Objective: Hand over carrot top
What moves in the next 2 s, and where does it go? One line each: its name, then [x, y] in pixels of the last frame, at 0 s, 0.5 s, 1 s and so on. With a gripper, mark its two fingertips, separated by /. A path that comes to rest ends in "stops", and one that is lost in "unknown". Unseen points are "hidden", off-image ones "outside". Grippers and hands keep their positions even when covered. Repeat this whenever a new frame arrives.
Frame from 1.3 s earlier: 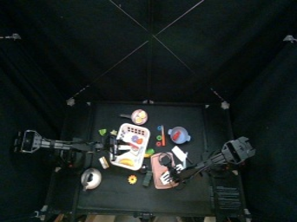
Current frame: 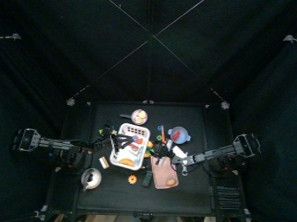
robot's left gripper: [130, 136]/[132, 141] [138, 145]/[140, 152] [144, 145]/[146, 151] [145, 142]/[148, 148] [145, 143]/[148, 147]

